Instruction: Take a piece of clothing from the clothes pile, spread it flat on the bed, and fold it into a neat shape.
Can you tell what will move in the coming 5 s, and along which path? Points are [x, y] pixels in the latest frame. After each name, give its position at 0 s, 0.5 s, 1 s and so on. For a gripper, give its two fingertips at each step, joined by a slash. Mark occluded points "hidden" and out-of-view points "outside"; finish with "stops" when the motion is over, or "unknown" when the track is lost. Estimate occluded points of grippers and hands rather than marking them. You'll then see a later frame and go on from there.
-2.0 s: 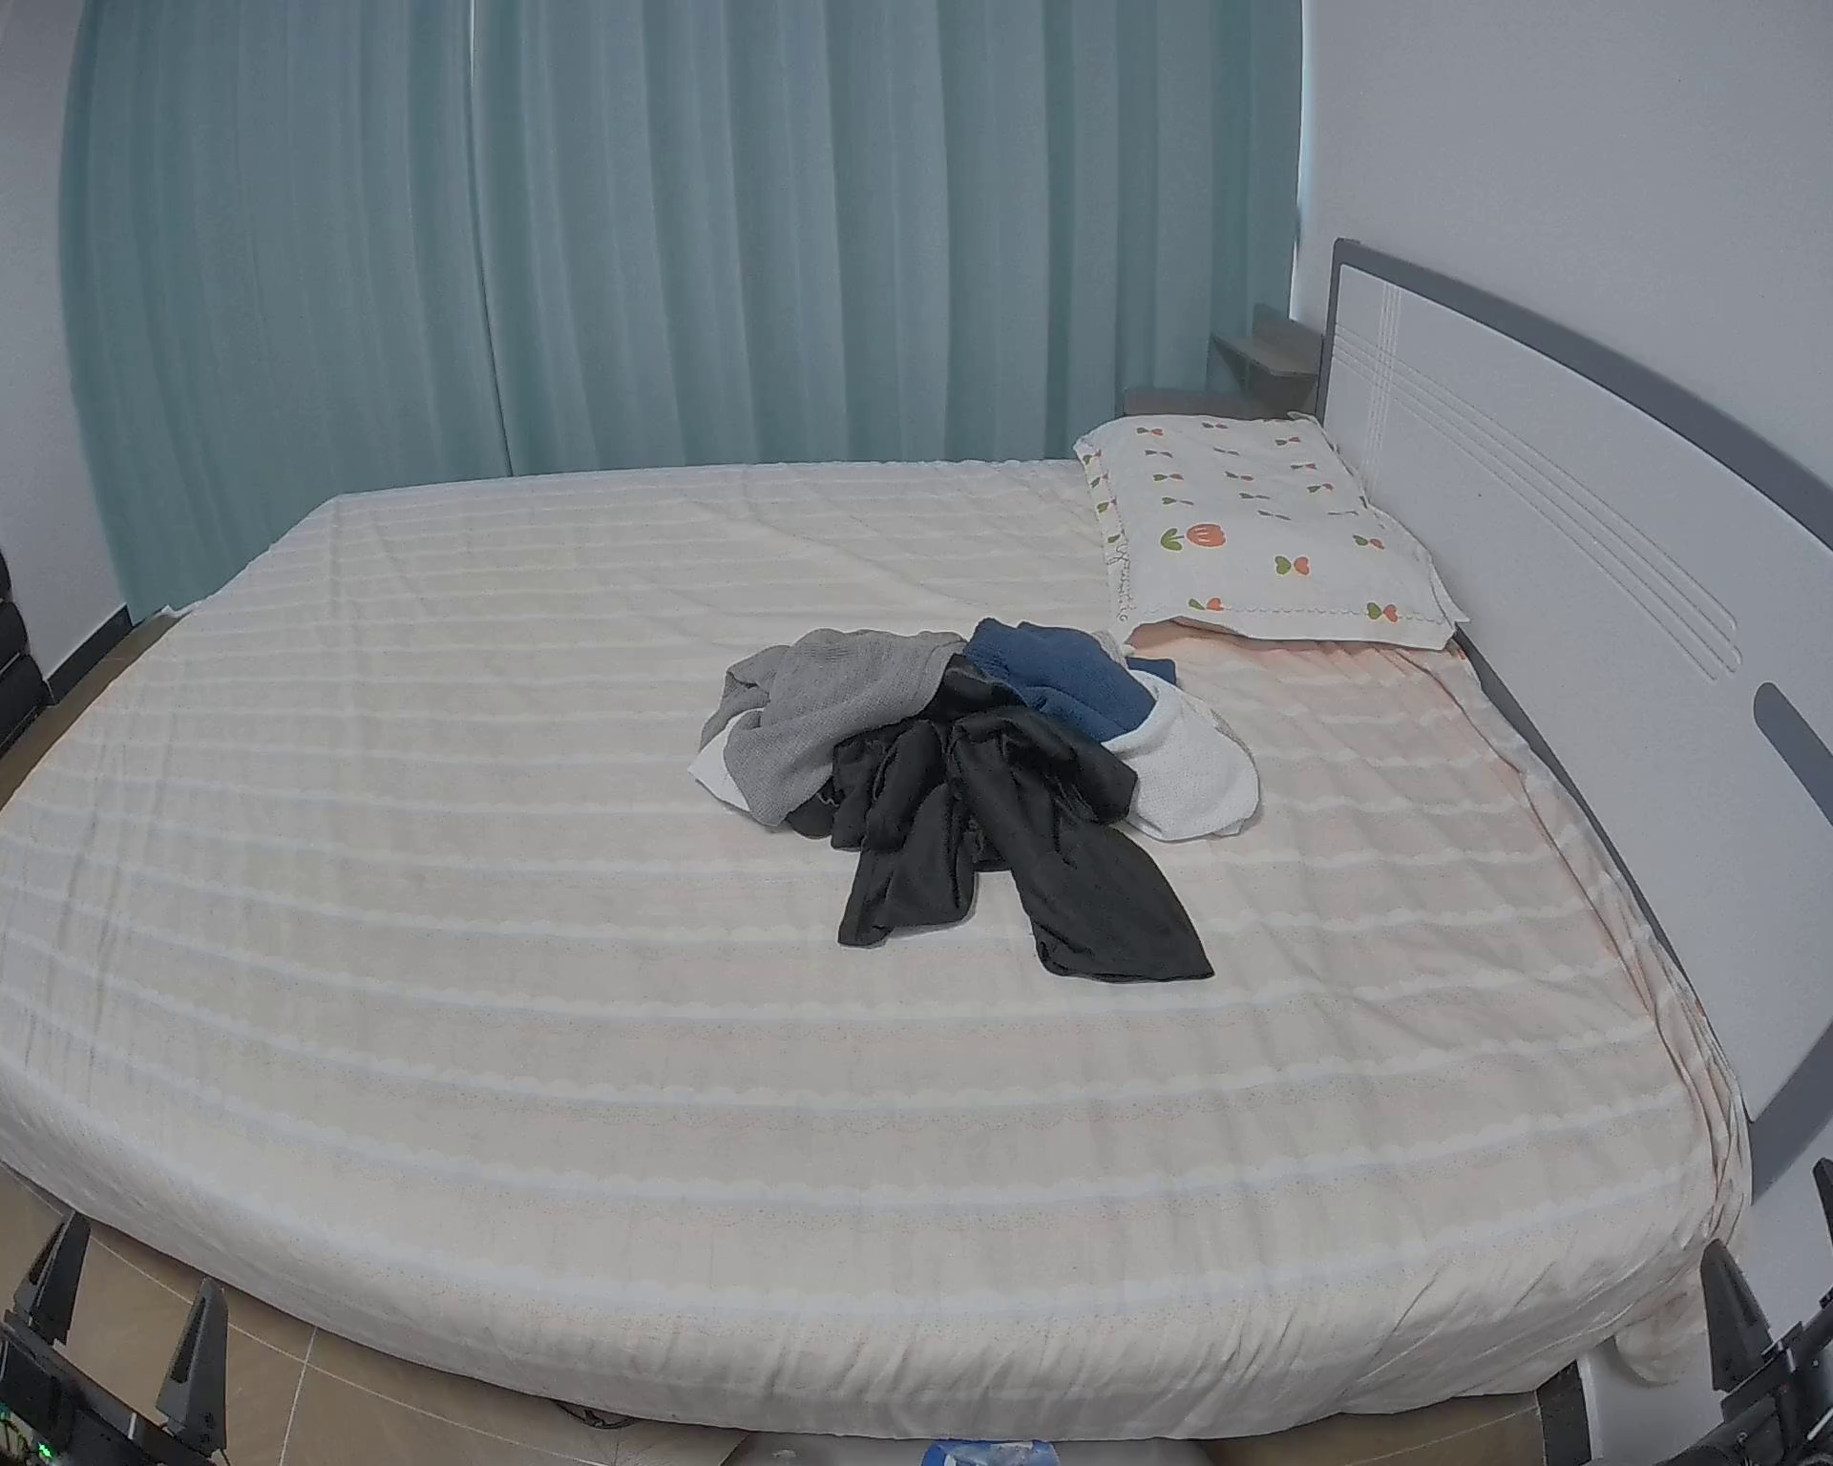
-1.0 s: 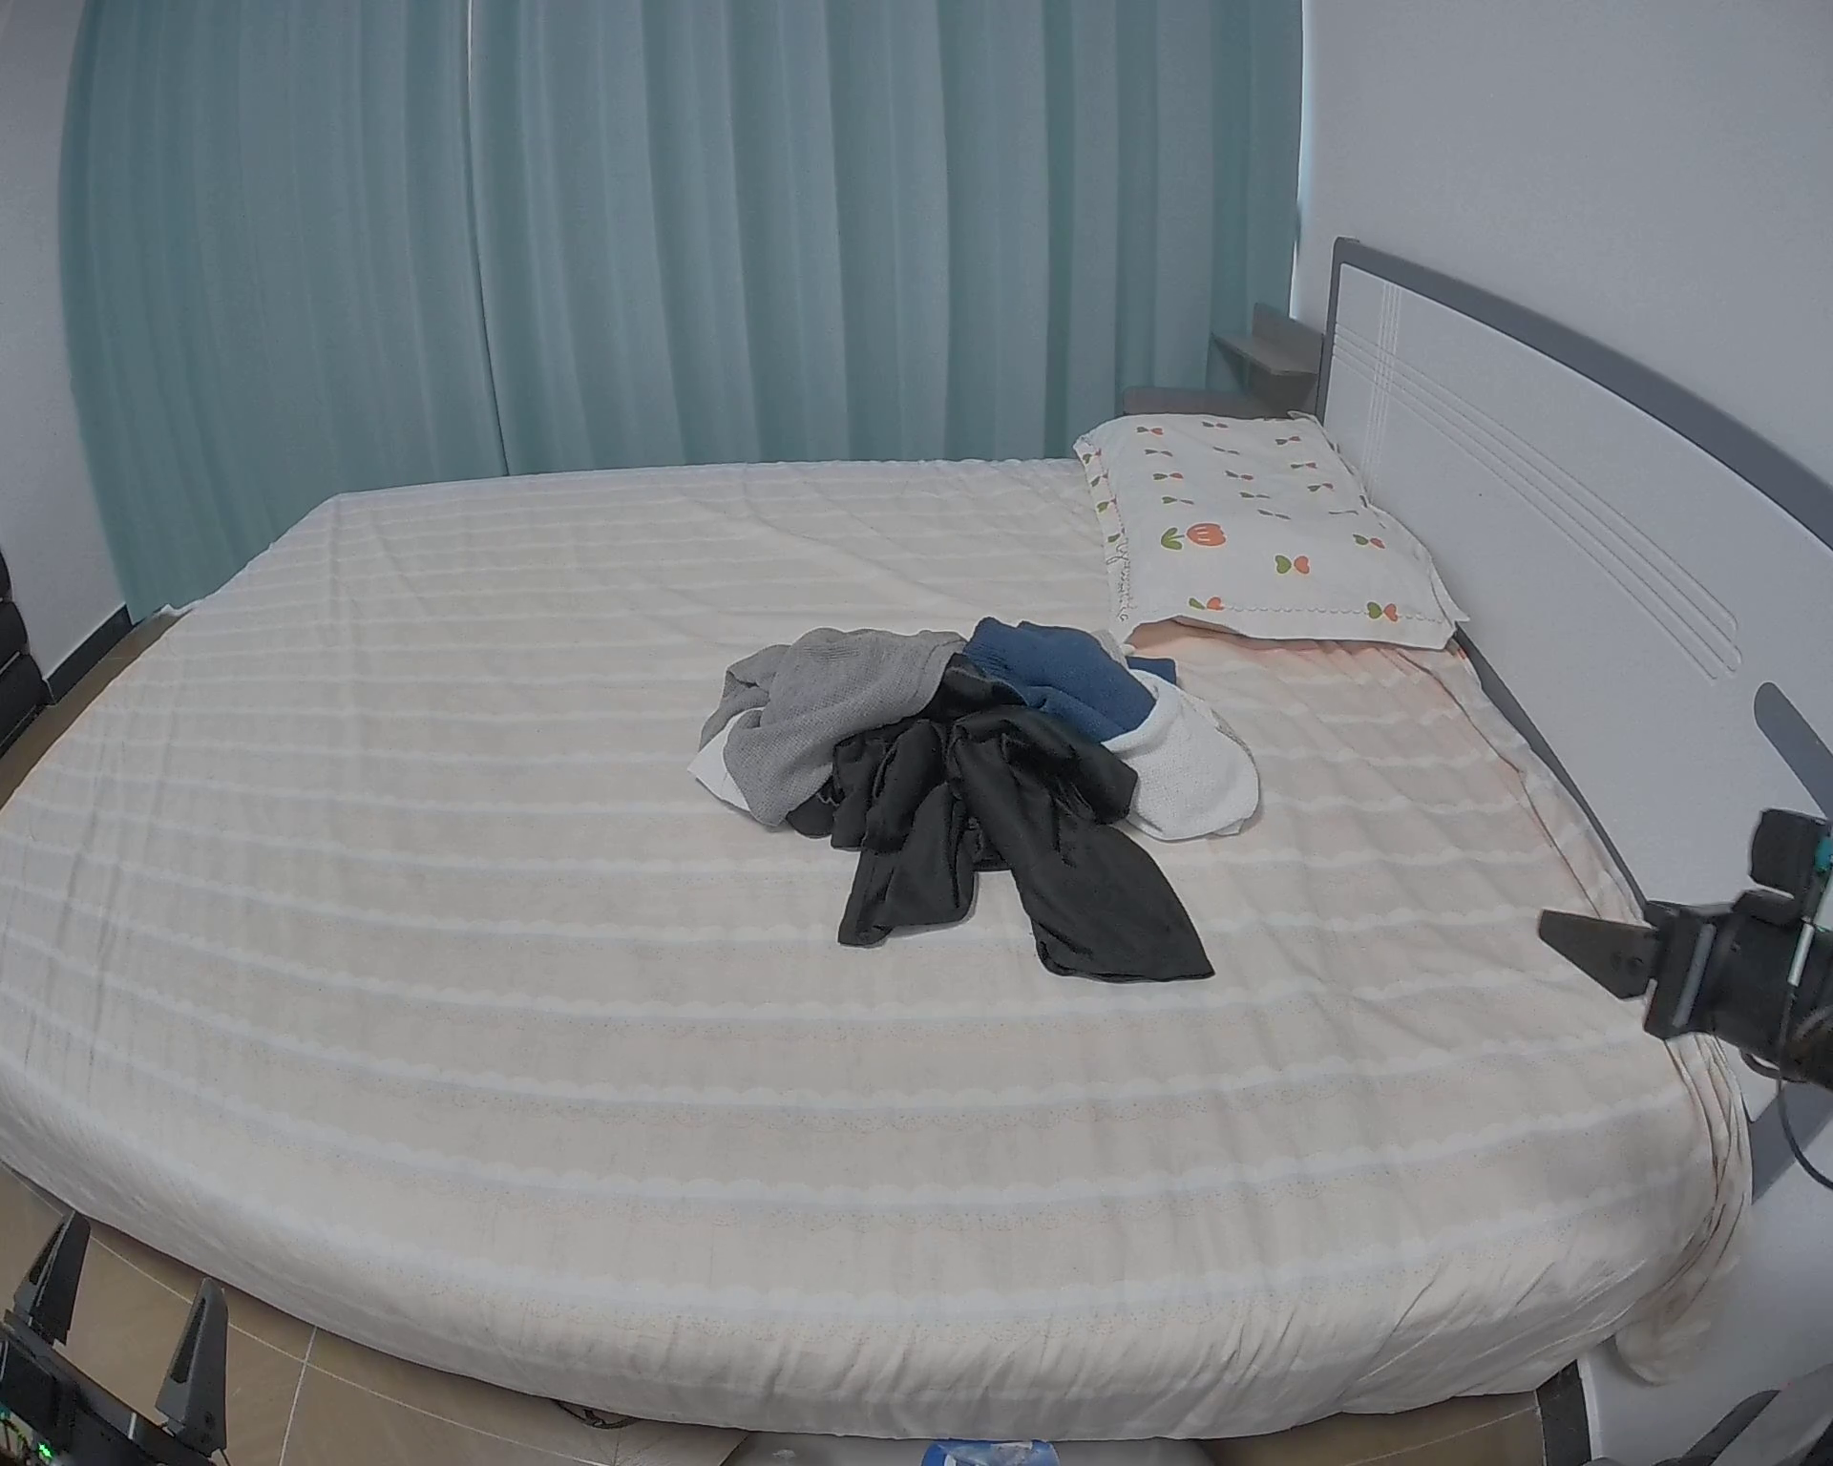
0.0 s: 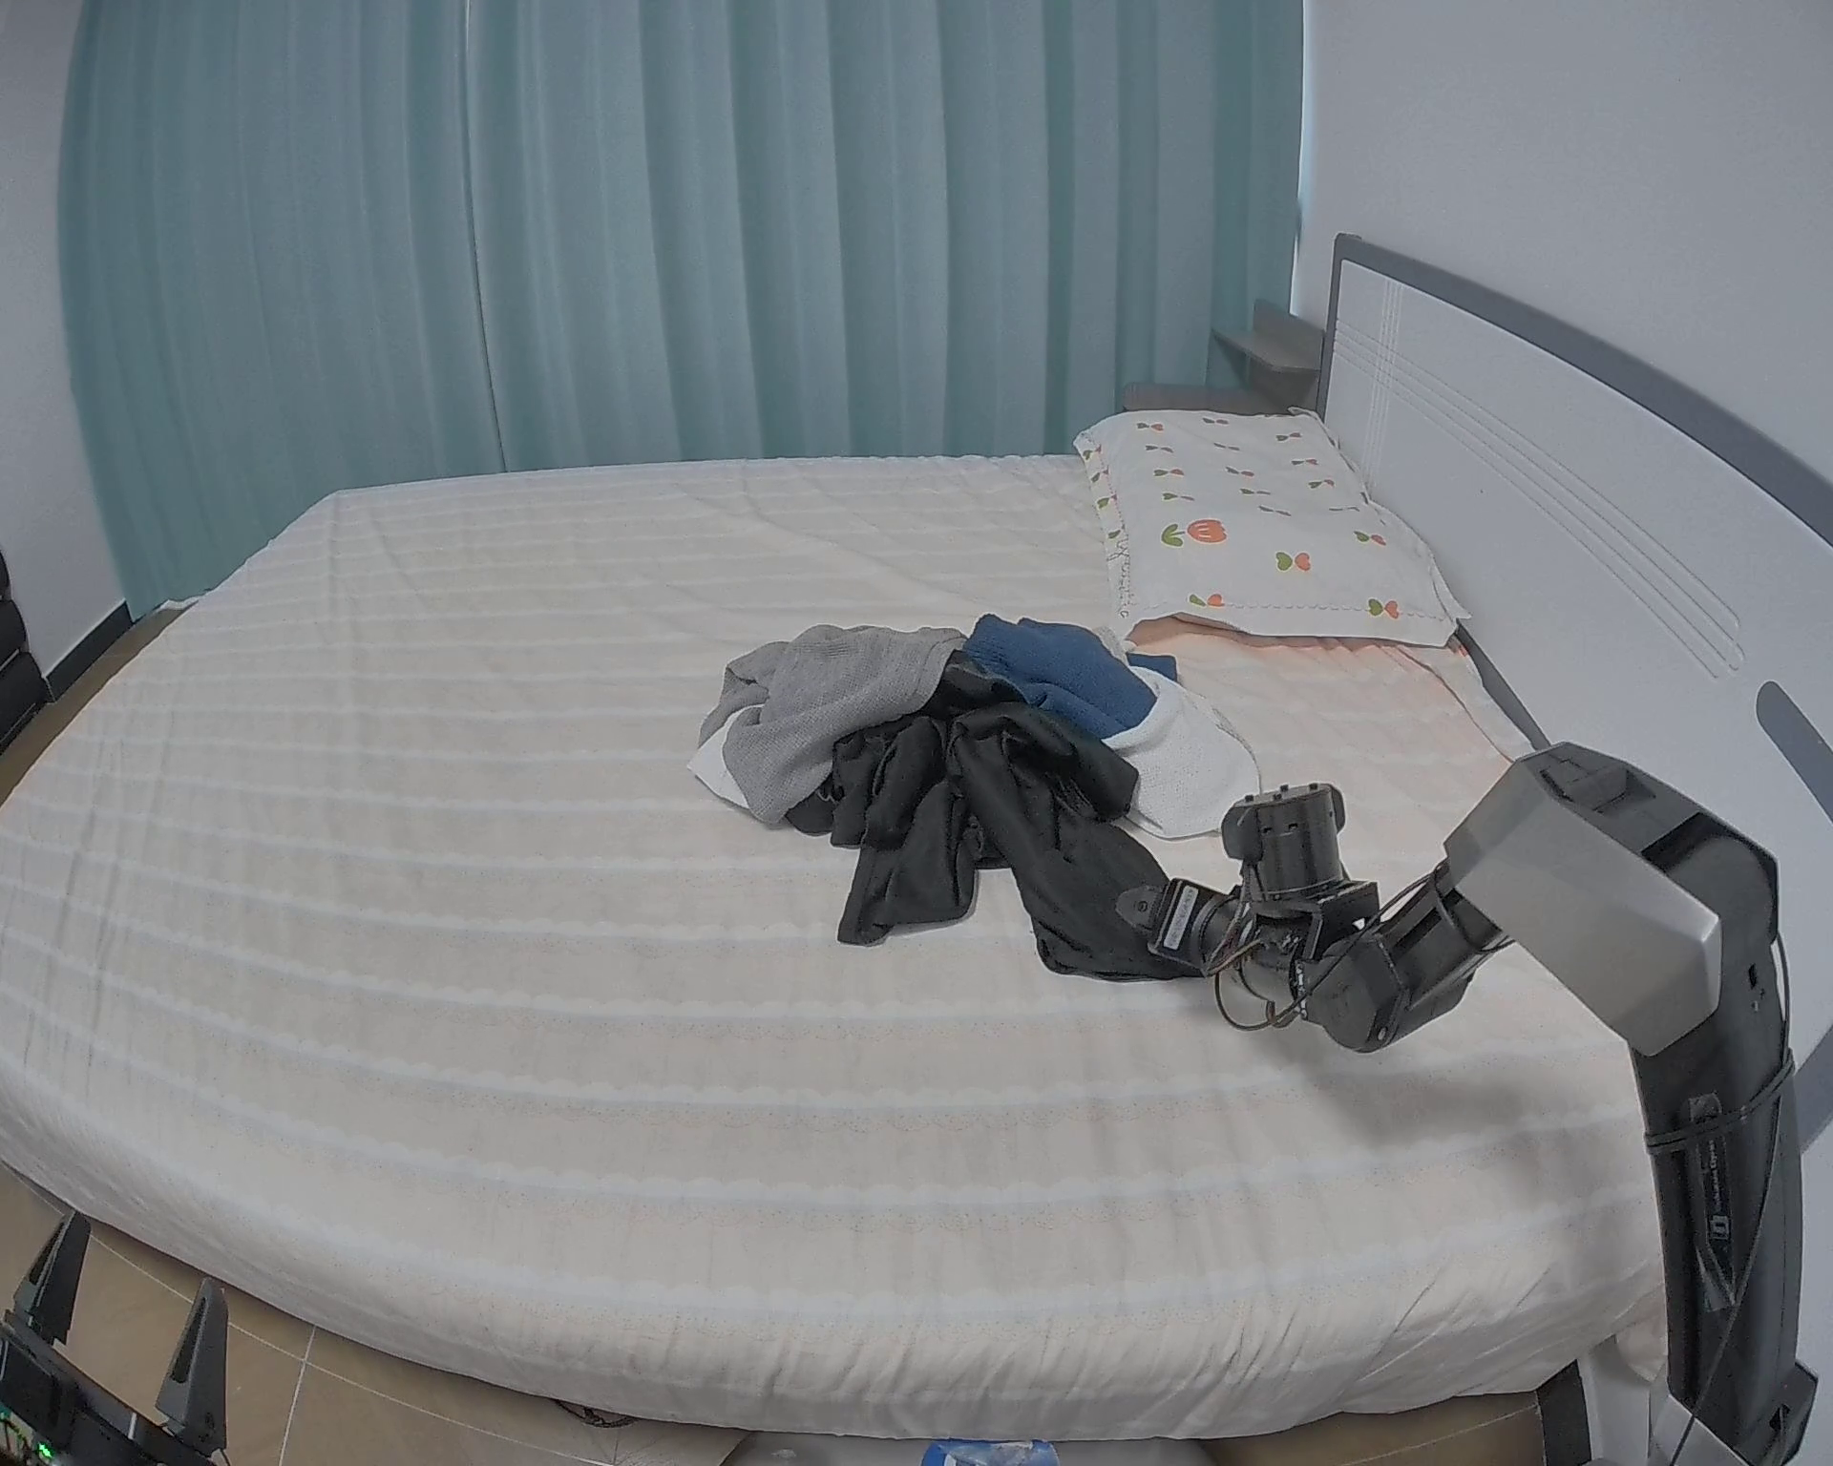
black T-shirt: [1002, 830] [1002, 830] [1002, 830] [1002, 833] [1025, 866] [1045, 874] [1059, 880] [1071, 880] [1087, 869] [1106, 861] [1128, 857]
robot's left gripper: [86, 1220]/[213, 1286] [86, 1220]/[213, 1286] [86, 1220]/[213, 1286] [86, 1220]/[213, 1286] [86, 1220]/[213, 1286] [82, 1208]/[216, 1290] [26, 1048]/[147, 1145] [223, 1010]/[360, 1099] [463, 984]/[612, 1031] [725, 983]/[878, 1013] [841, 977]/[990, 993]
robot's right gripper: [1131, 890]/[1234, 928] [1101, 915]/[1198, 945] [1148, 927]/[1154, 929] [1175, 940]/[1181, 944] [1232, 958]/[1237, 962] [1267, 873]/[1272, 879] [1287, 848]/[1292, 854] [1302, 830]/[1307, 836] [1309, 790]/[1313, 796] [1295, 717]/[1300, 724] [1295, 672]/[1298, 678]

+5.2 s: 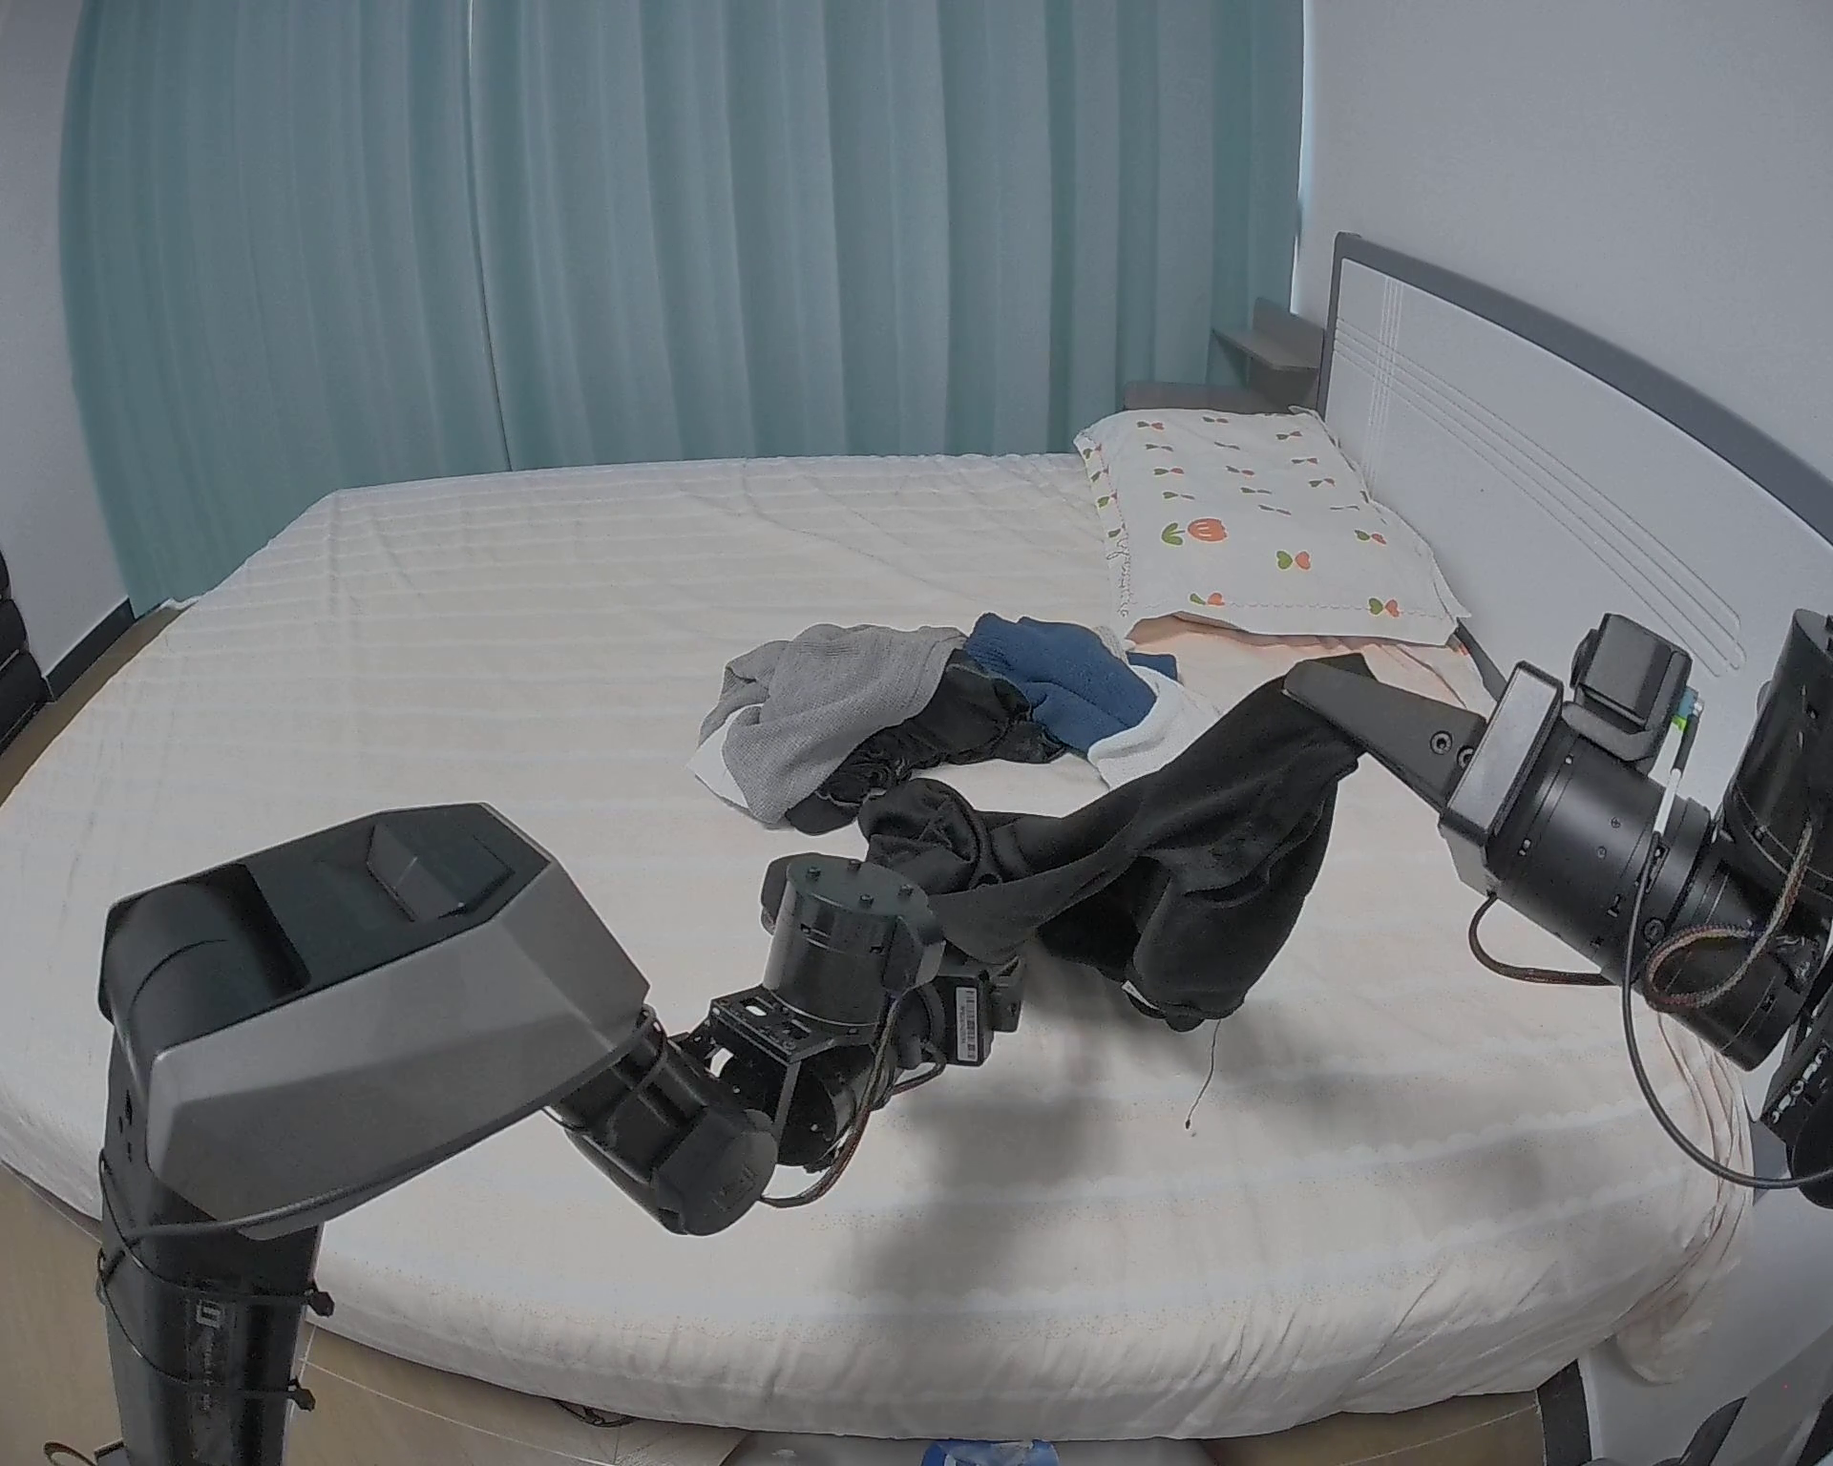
black T-shirt: [1137, 856] [1189, 828] [1206, 850] [1184, 878] [1141, 841] [1084, 916] [1043, 967] [1024, 952] [1037, 940] [1057, 945] [1066, 945]
robot's left gripper: [862, 958]/[1010, 967] [884, 946]/[1022, 943] [915, 960]/[953, 958] [896, 915]/[905, 913] [807, 743]/[816, 737] [795, 830]/[803, 823] [792, 945]/[800, 939] [796, 945]/[804, 938] [781, 928]/[788, 921] [761, 908]/[767, 901] [748, 895]/[755, 888]
robot's right gripper: [1312, 654]/[1316, 660] [1385, 535]/[1387, 543] [1411, 544]/[1413, 551] [1365, 589]/[1368, 595] [1361, 429]/[1365, 436] [1305, 669]/[1310, 673] [1248, 807]/[1253, 812] [1244, 819]/[1248, 824] [1256, 803]/[1260, 808] [1271, 766]/[1277, 771] [1288, 750]/[1293, 754]

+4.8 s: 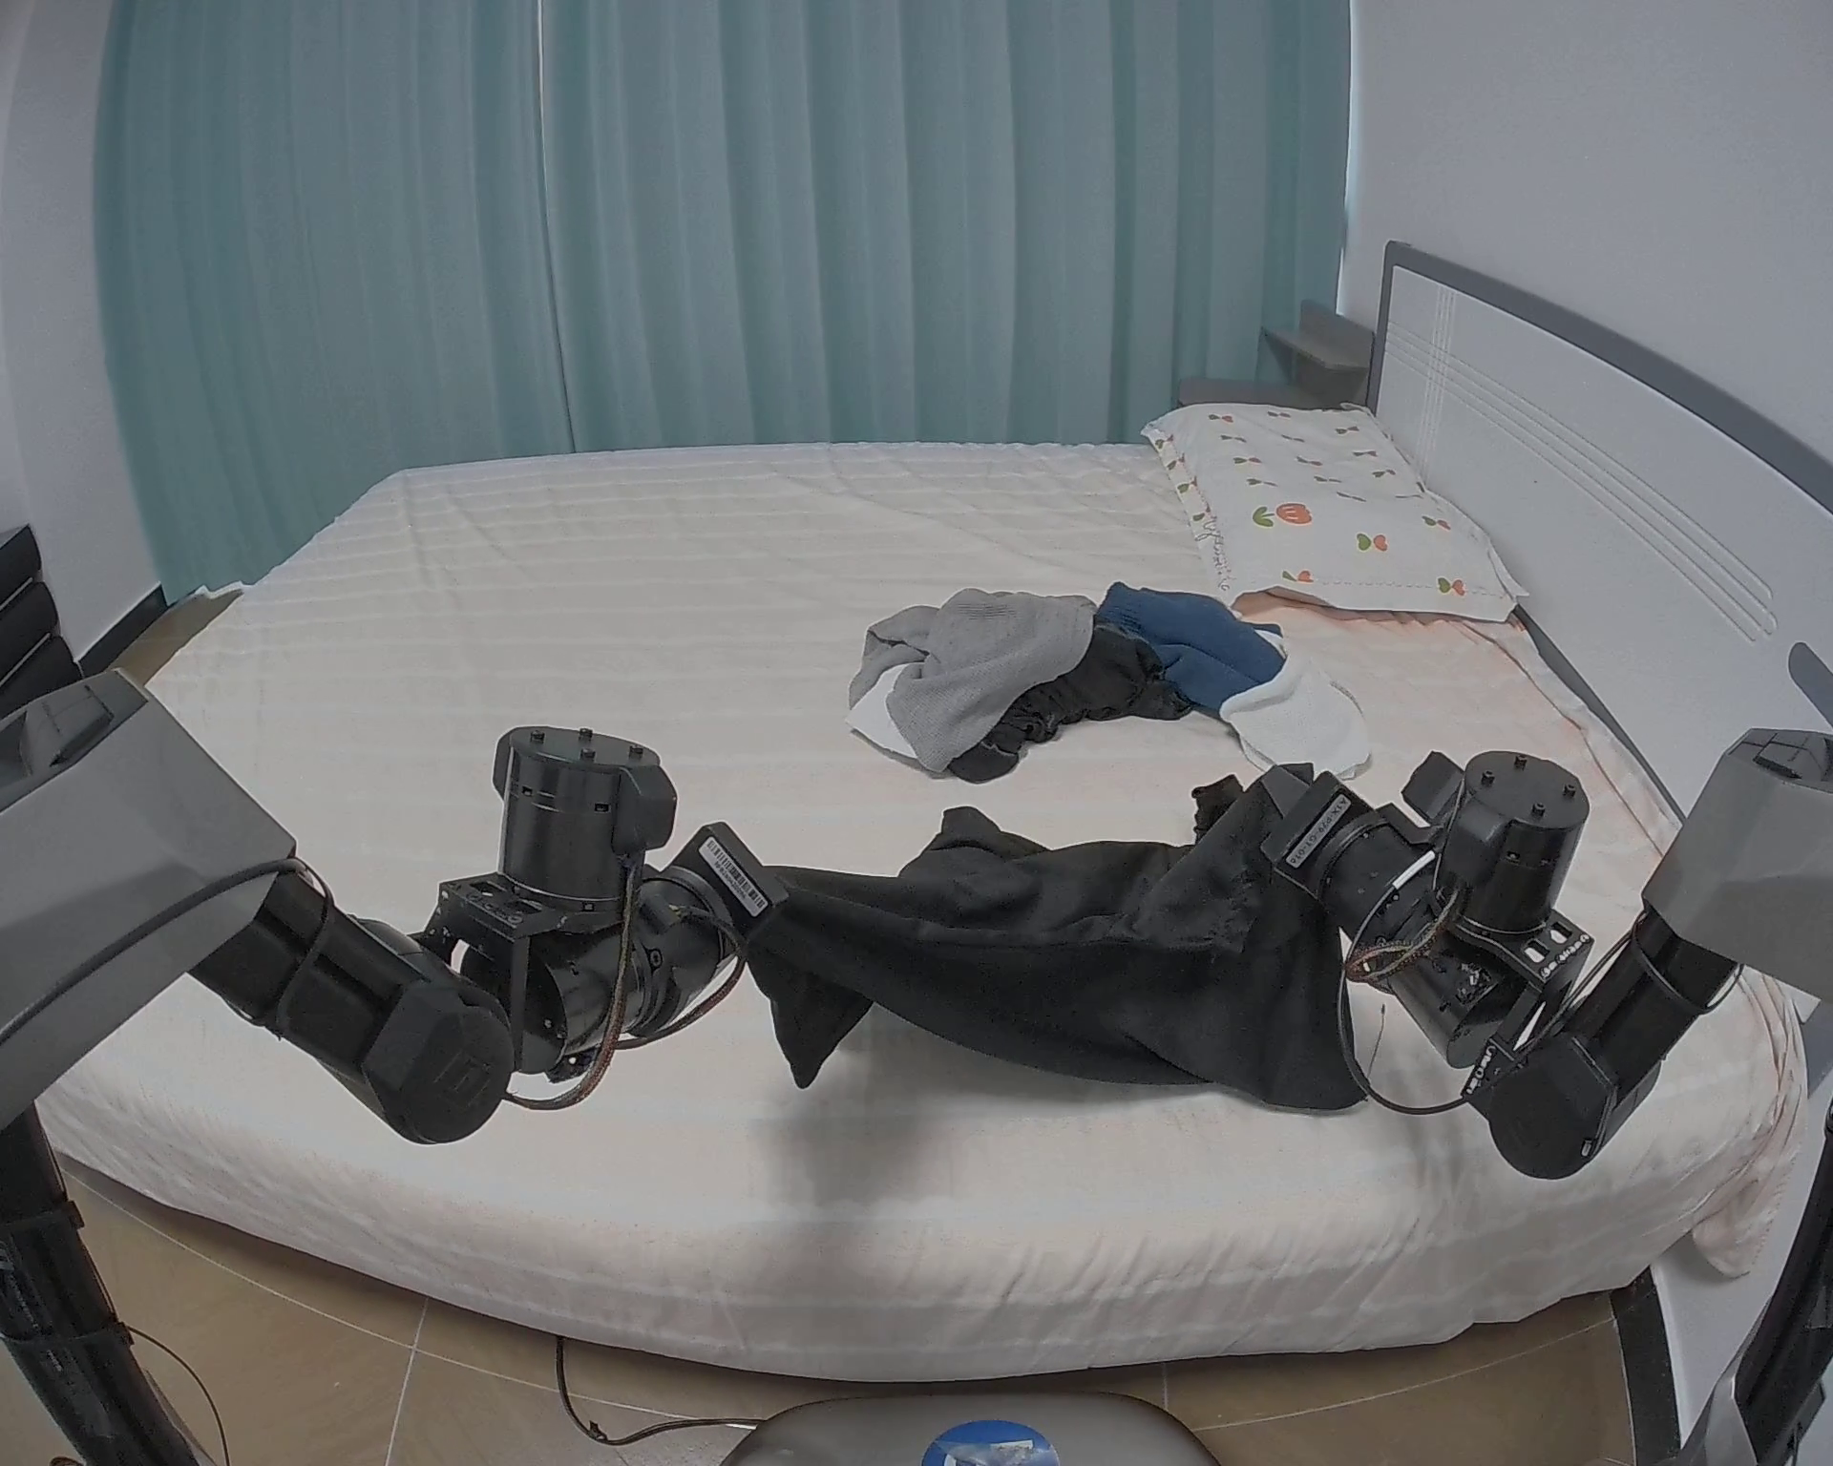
black T-shirt: [1066, 951] [1066, 936] [1054, 919] [1052, 914] [1042, 931] [1040, 953] [1031, 890] [1012, 709] [983, 767] [971, 869] [964, 966]
robot's left gripper: [755, 902]/[762, 895] [733, 880]/[740, 873] [706, 850]/[713, 843] [695, 845]/[701, 837] [687, 841]/[694, 833] [698, 853]/[705, 846] [663, 801]/[670, 792] [596, 570]/[603, 560] [652, 575]/[659, 567] [719, 677]/[724, 670] [752, 815]/[773, 791]
robot's right gripper: [1281, 763]/[1286, 768] [1274, 719]/[1280, 723] [1239, 672]/[1246, 676] [1224, 643]/[1230, 647] [1236, 669]/[1242, 673] [1270, 738]/[1276, 741] [1370, 647]/[1376, 652] [1487, 236]/[1492, 245] [1362, 393]/[1368, 399] [1285, 517]/[1290, 522] [1230, 684]/[1238, 689]

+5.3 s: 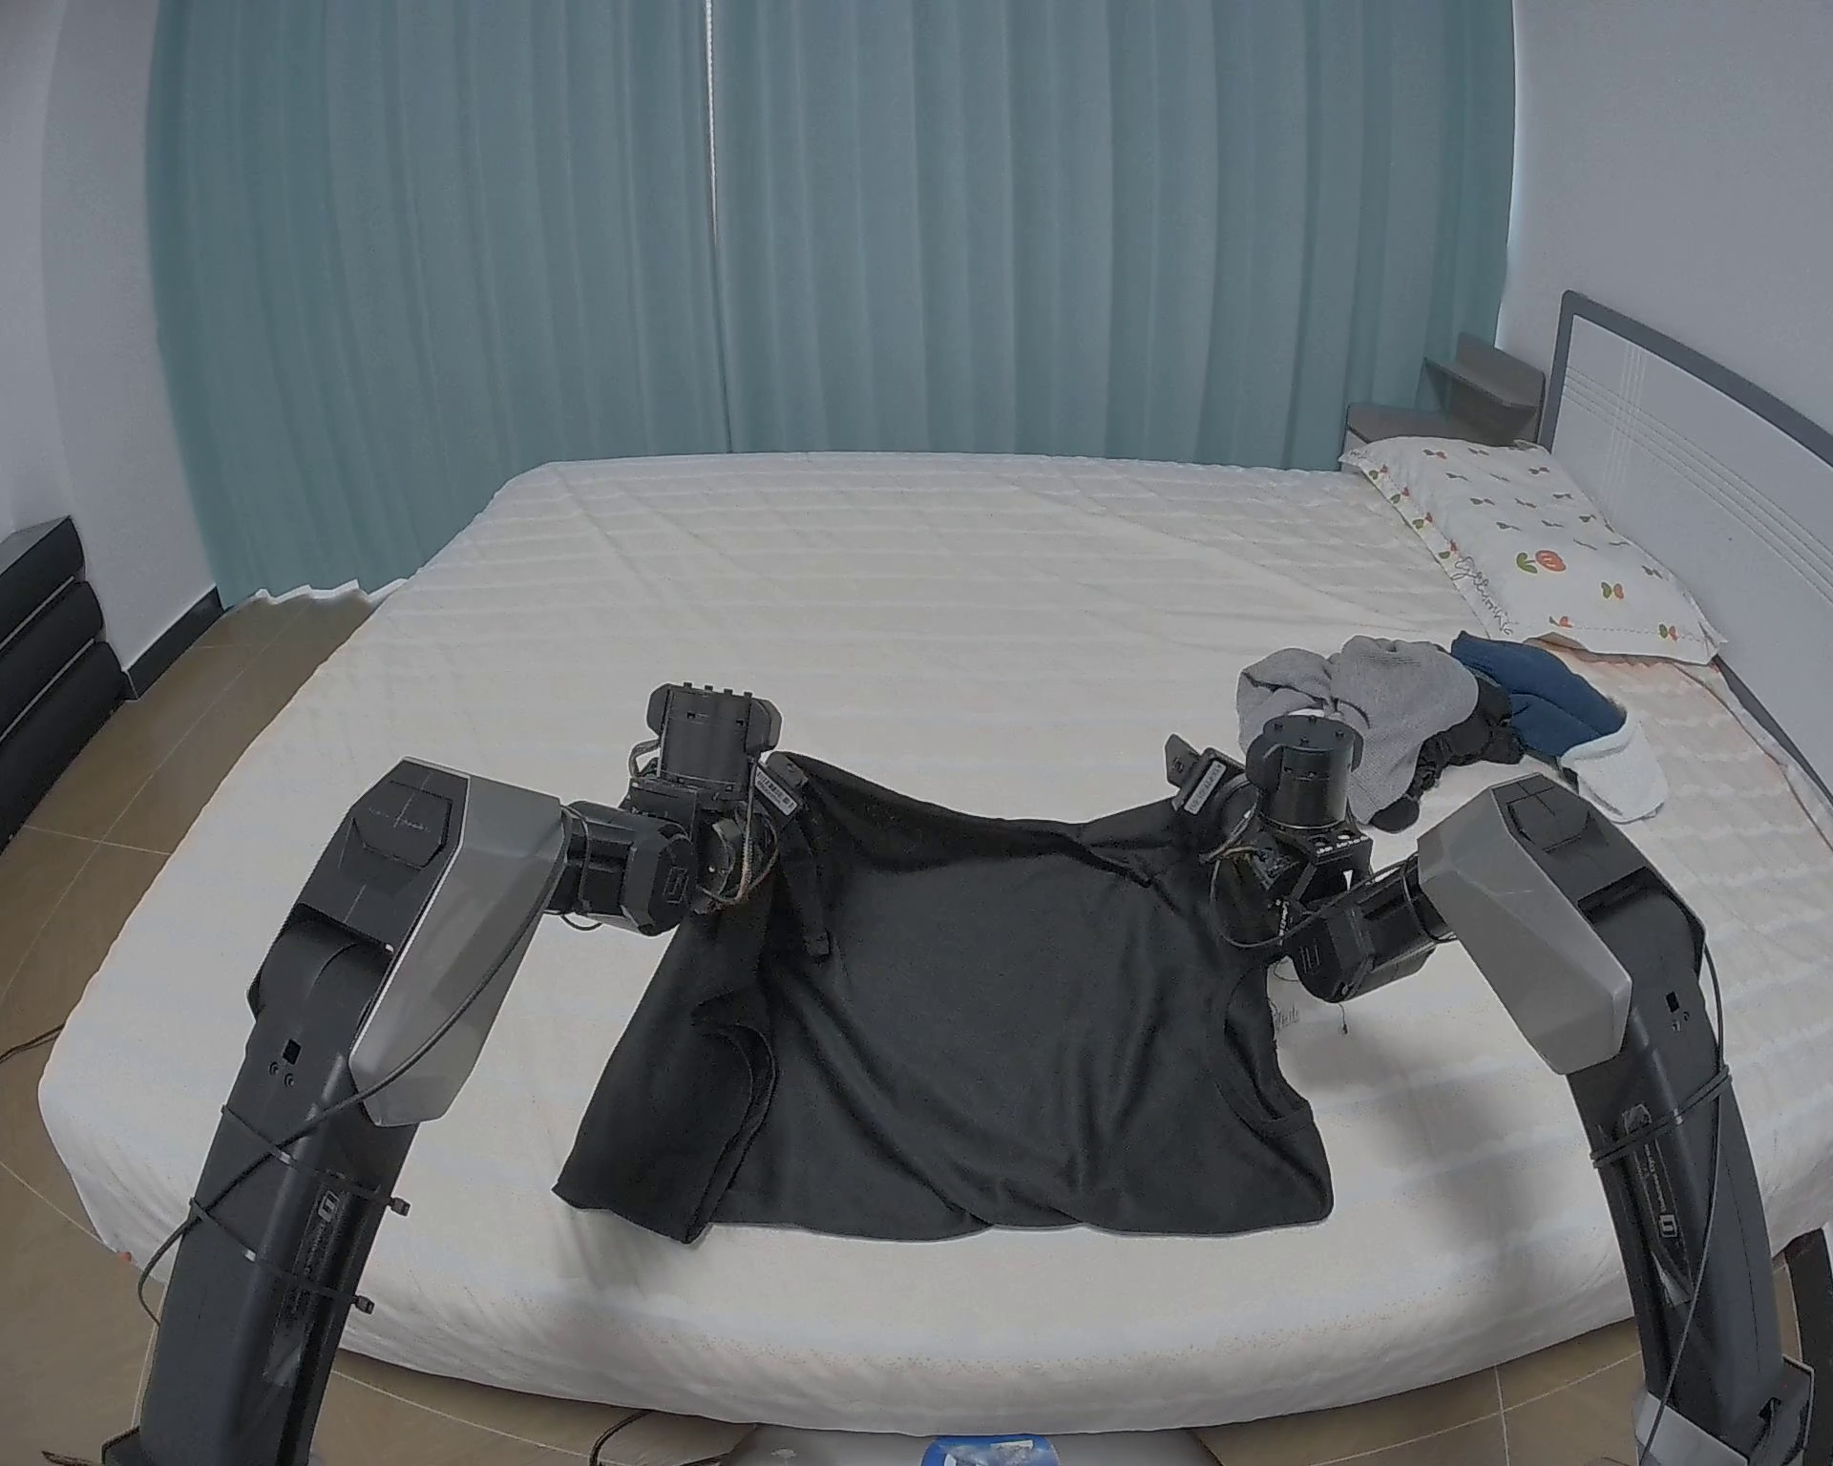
black T-shirt: [959, 1025] [962, 1031] [962, 1031] [962, 1031] [962, 1031] [962, 1031] [962, 1031] [948, 1019] [928, 1002] stops
robot's left gripper: [707, 865]/[784, 780] [669, 928]/[751, 850] [639, 925]/[723, 835] [600, 1021]/[682, 920] [592, 1113]/[675, 1013] [576, 1128]/[664, 1033] [576, 1124]/[664, 1029] stops
robot's right gripper: [1188, 731]/[1272, 779] [1257, 774]/[1344, 827] [1271, 845]/[1353, 909] [1277, 954]/[1355, 1022] [1273, 1020]/[1349, 1080] [1248, 1073]/[1328, 1113] [1296, 1062]/[1302, 1065] [1299, 937]/[1304, 941] [1264, 842]/[1269, 846] [1218, 820]/[1249, 839] [1237, 861]/[1318, 907]

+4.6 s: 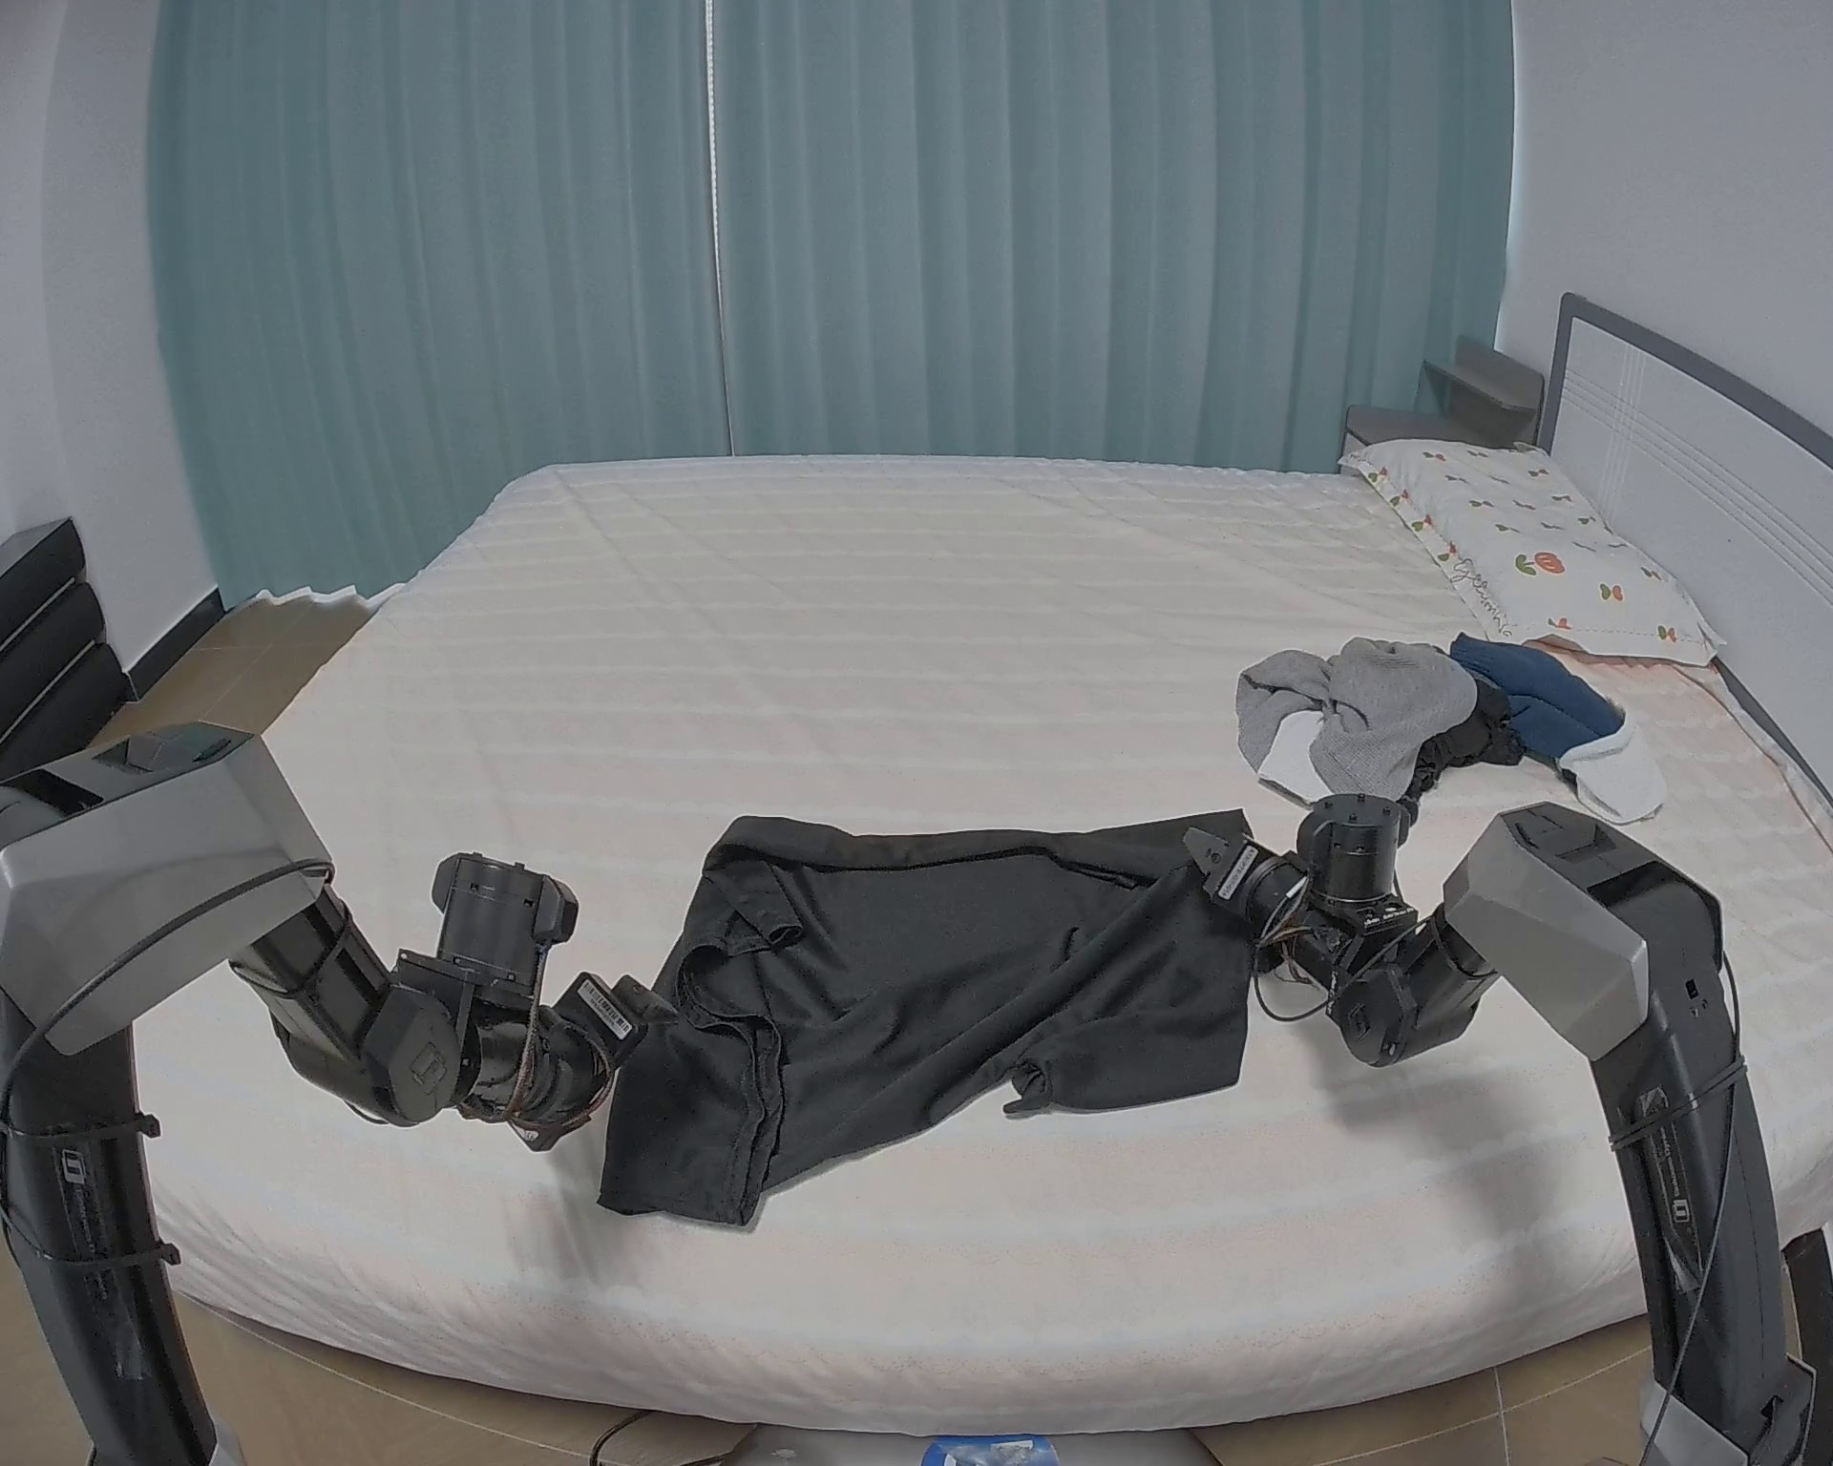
black T-shirt: [925, 994] [925, 994] [925, 994] [929, 996] [955, 1007] [995, 1024] [1005, 1032] stops
robot's left gripper: [587, 1114]/[670, 1019] [587, 1117]/[670, 1021] [582, 1116]/[663, 1020] [578, 1113]/[658, 1016] [577, 1112]/[658, 1015] [579, 1119]/[662, 1024] [604, 1136]/[692, 1043] [651, 1097]/[746, 1004] [715, 1032]/[826, 954] [748, 1046]/[857, 983] [724, 1031]/[731, 1028]
robot's right gripper: [1204, 823]/[1265, 858] [1242, 878]/[1324, 924] [1194, 992]/[1280, 1029] [1225, 1044]/[1231, 1046] [1293, 1054]/[1298, 1056] [1401, 1117]/[1405, 1119] [1415, 1132]/[1422, 1136] [1333, 1082]/[1419, 1130] [1311, 1082]/[1391, 1132] stops

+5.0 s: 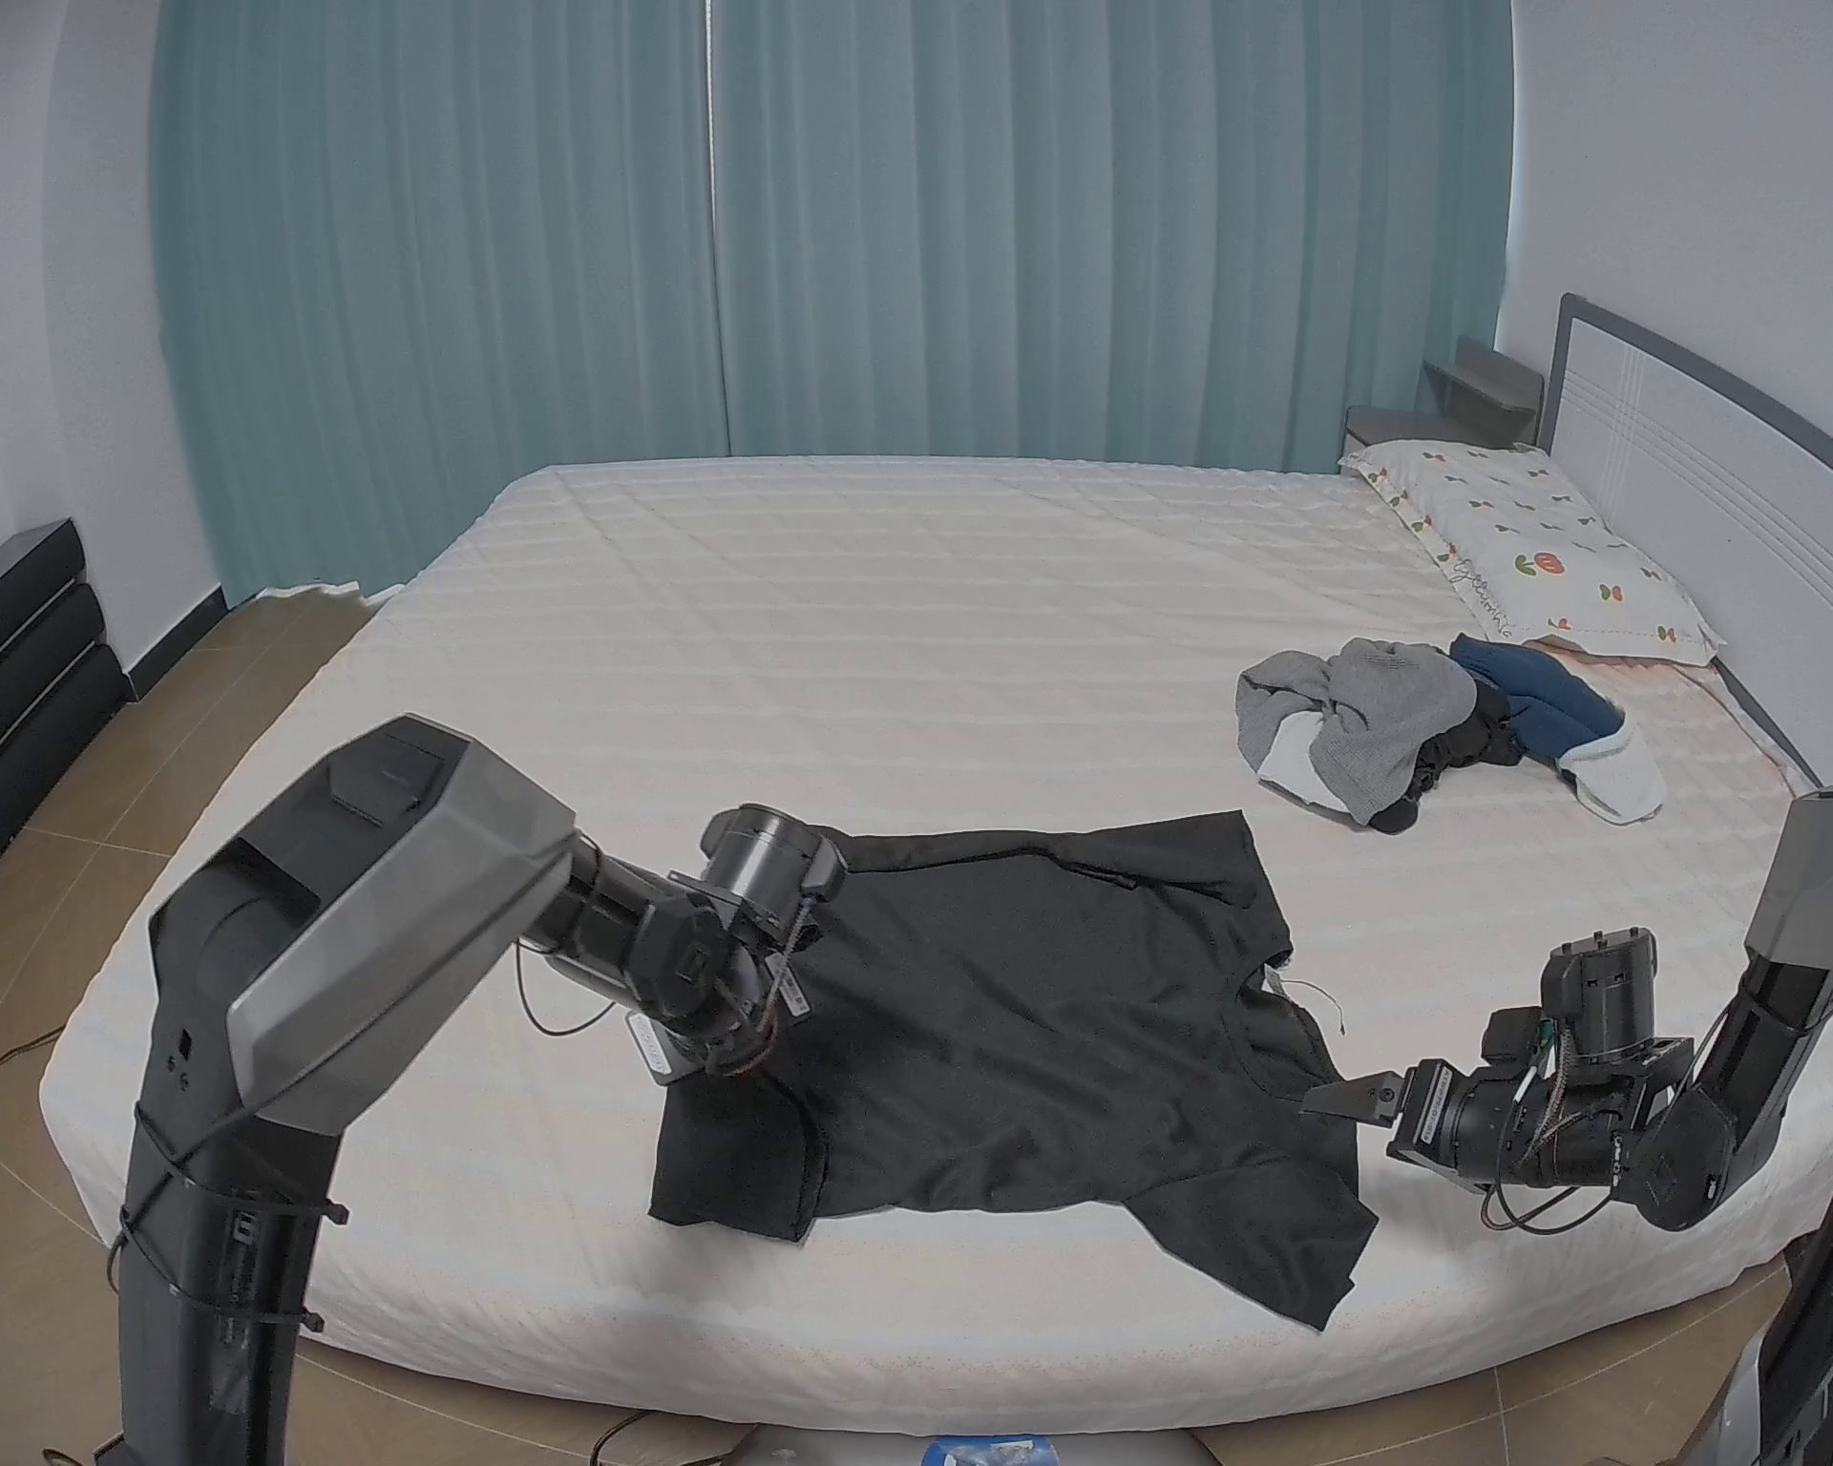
black T-shirt: [1011, 1042] [996, 1040] [981, 1038] [965, 1036] [965, 1036] [965, 1036] [965, 1036] [965, 1036] [945, 1039] stops
robot's left gripper: [724, 1031]/[731, 1028] [599, 999]/[605, 995] [528, 983]/[533, 979] [494, 966]/[502, 959] [439, 994]/[518, 913] [569, 1059]/[664, 965] [658, 1095]/[755, 1005] [610, 1122]/[714, 1045] [480, 1154]/[584, 1083] [454, 1063]/[551, 978] [566, 939]/[656, 851]
robot's right gripper: [1311, 1088]/[1392, 1135] [1306, 1107]/[1388, 1152] [1297, 1133]/[1382, 1173] [1297, 1140]/[1382, 1180] [1296, 1143]/[1382, 1183] [1291, 1148]/[1377, 1187] [1288, 1153]/[1374, 1190] [1288, 1152]/[1375, 1190] [1283, 1155]/[1371, 1192] stops

